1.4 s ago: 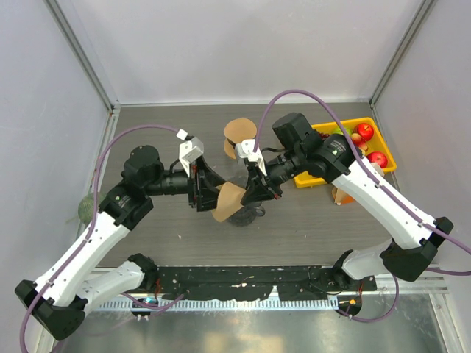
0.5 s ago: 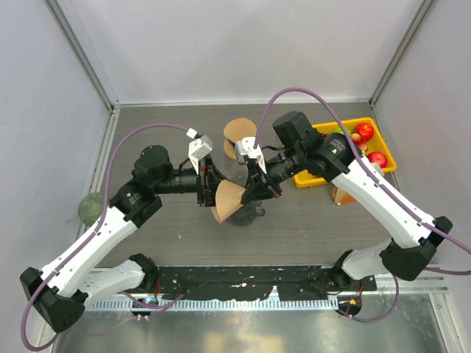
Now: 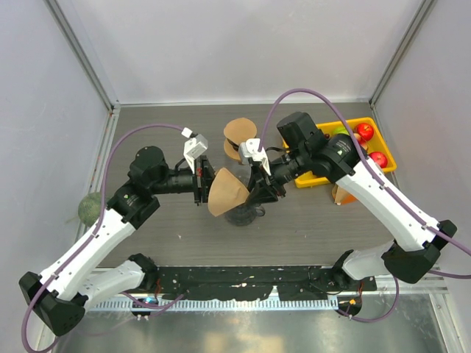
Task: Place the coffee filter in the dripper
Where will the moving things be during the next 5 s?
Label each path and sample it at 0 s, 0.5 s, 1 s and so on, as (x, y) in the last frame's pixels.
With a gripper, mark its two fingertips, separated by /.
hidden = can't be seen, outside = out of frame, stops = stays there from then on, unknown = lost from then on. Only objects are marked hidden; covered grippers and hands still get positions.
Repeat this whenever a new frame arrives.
brown paper coffee filter: (226, 192) (226, 194) (226, 197) (226, 200) (225, 195) (222, 189) (219, 183) (219, 182) (223, 183) (224, 194) (226, 191)
robot's left gripper: (238, 192)/(238, 192) (238, 192)/(239, 197) (242, 192)/(243, 196) (243, 195)/(244, 200) (241, 195)/(241, 195) (239, 189)/(239, 190) (237, 183)/(237, 183) (236, 182)/(236, 182) (233, 180)/(236, 183) (224, 182)/(229, 196) (227, 184)/(227, 185)
robot's right gripper: (246, 204)/(244, 198) (245, 202)/(245, 202) (245, 203)/(244, 203) (244, 204)/(244, 204) (253, 213)/(246, 184) (243, 196)/(244, 164) (239, 190)/(240, 168) (239, 184)/(239, 177) (242, 186)/(242, 185) (245, 201)/(245, 200) (247, 195)/(246, 172)

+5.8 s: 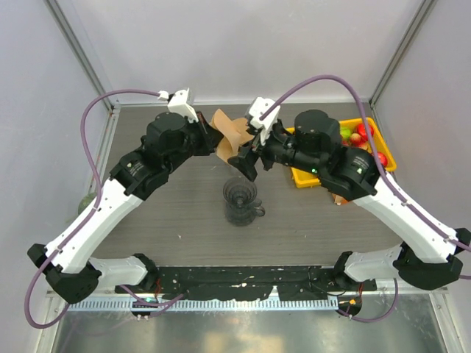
brown paper coffee filter: (229, 136) (227, 137) (224, 139) (227, 143) (231, 149) (230, 158) (232, 164) (231, 168) (231, 168) (229, 166) (224, 162)
robot's left gripper: (221, 133)/(221, 133) (219, 132)/(219, 132) (219, 139)/(219, 139) (216, 138)/(225, 138) (226, 143)/(229, 144) (209, 145)/(225, 154) (215, 149)/(232, 162) (224, 158)/(230, 163) (217, 157)/(230, 165) (218, 155)/(225, 158) (218, 150)/(219, 150)
robot's right gripper: (229, 159)/(247, 131) (230, 140)/(244, 126) (241, 127)/(241, 127) (238, 136)/(239, 135) (238, 133)/(238, 133) (238, 149)/(238, 148) (235, 154)/(235, 154) (234, 153)/(234, 153) (231, 151)/(231, 151) (227, 154)/(227, 153) (227, 153)/(240, 133)

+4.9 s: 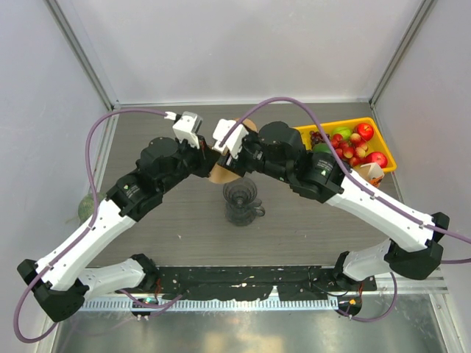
brown paper coffee filter: (225, 165) (223, 156) (222, 150) (225, 146) (227, 147) (229, 149) (228, 150) (227, 149) (230, 157) (236, 155) (241, 160)
robot's left gripper: (219, 153)/(220, 153) (218, 144)/(218, 144) (220, 139)/(220, 139) (222, 136)/(222, 136) (228, 140)/(228, 140) (212, 140)/(221, 143) (224, 146)/(226, 147) (226, 146)/(228, 146) (213, 144)/(222, 146) (211, 147)/(228, 151) (188, 149)/(207, 162)
robot's right gripper: (223, 156)/(232, 137) (227, 150)/(247, 130) (226, 139)/(246, 125) (234, 135)/(239, 132) (229, 137)/(230, 137) (235, 136)/(236, 136) (233, 138)/(233, 138) (229, 141)/(230, 141) (233, 145)/(234, 145) (238, 141)/(238, 141) (249, 150)/(249, 149)

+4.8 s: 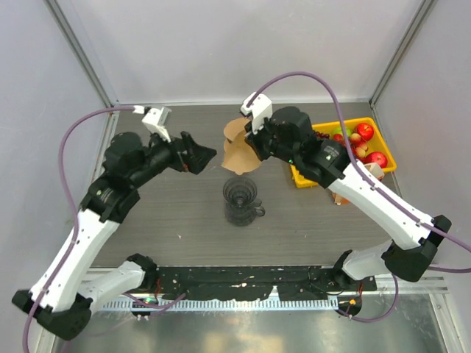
brown paper coffee filter: (241, 154) (241, 171) (240, 174) (232, 148) (234, 147) (233, 148) (230, 148) (231, 146) (231, 147) (226, 147) (225, 148)
robot's left gripper: (194, 143)/(216, 151) (185, 153)/(203, 160) (186, 169)/(204, 173) (203, 158)/(220, 161) (207, 152)/(223, 151) (207, 153)/(223, 152) (217, 141)/(233, 139) (214, 143)/(230, 140) (221, 143)/(232, 142) (228, 143)/(228, 143) (227, 145)/(227, 145)
robot's right gripper: (248, 139)/(248, 139) (242, 179)/(242, 178) (238, 169)/(238, 169) (237, 140)/(237, 139) (238, 137)/(239, 136) (244, 135)/(244, 135) (235, 139)/(236, 139) (236, 137)/(236, 137) (234, 139)/(234, 139) stops

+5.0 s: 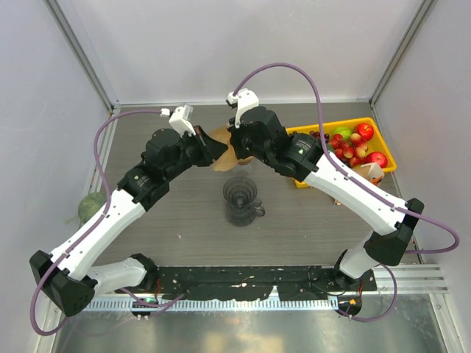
brown paper coffee filter: (224, 149) (238, 158) (240, 183) (240, 194) (241, 192) (241, 188) (241, 188) (241, 188) (241, 186) (244, 178) (253, 176)
robot's left gripper: (227, 146)/(227, 146) (204, 157)/(223, 161) (190, 168)/(205, 171) (190, 167)/(206, 167) (188, 165)/(204, 163) (196, 171)/(205, 174) (225, 186)/(228, 187) (229, 184)/(231, 184) (229, 188)/(231, 188) (226, 185)/(230, 186) (207, 168)/(214, 175)
robot's right gripper: (232, 141)/(232, 141) (244, 147)/(244, 147) (240, 182)/(240, 180) (239, 190)/(240, 188) (240, 190)/(249, 174) (241, 178)/(248, 165) (251, 183)/(256, 176) (251, 185)/(256, 179) (251, 186)/(255, 181) (249, 183)/(254, 176) (258, 165)/(262, 157)

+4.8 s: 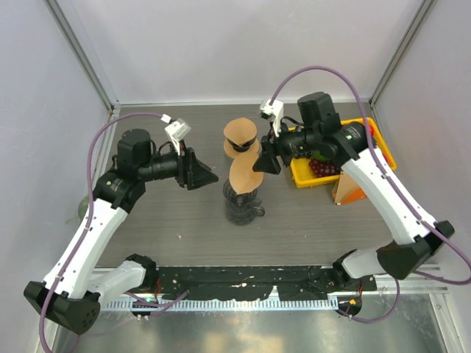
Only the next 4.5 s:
brown paper coffee filter: (246, 173) (269, 184) (288, 194) (288, 199) (291, 200) (285, 177) (254, 181) (248, 184) (244, 185) (242, 186)
robot's left gripper: (211, 170)/(218, 177) (206, 179)/(213, 184) (201, 175)/(213, 183) (192, 170)/(209, 179) (186, 172)/(204, 179) (186, 172)/(204, 178) (187, 171)/(205, 176) (187, 175)/(205, 180) (198, 175)/(209, 178) (231, 180)/(233, 180)
robot's right gripper: (254, 168)/(260, 156) (258, 170)/(258, 170) (280, 174)/(294, 159) (283, 183)/(299, 169) (287, 195)/(295, 188) (289, 148)/(289, 148) (249, 169)/(249, 169) (236, 177)/(238, 171) (242, 177)/(246, 168) (249, 193)/(251, 188)

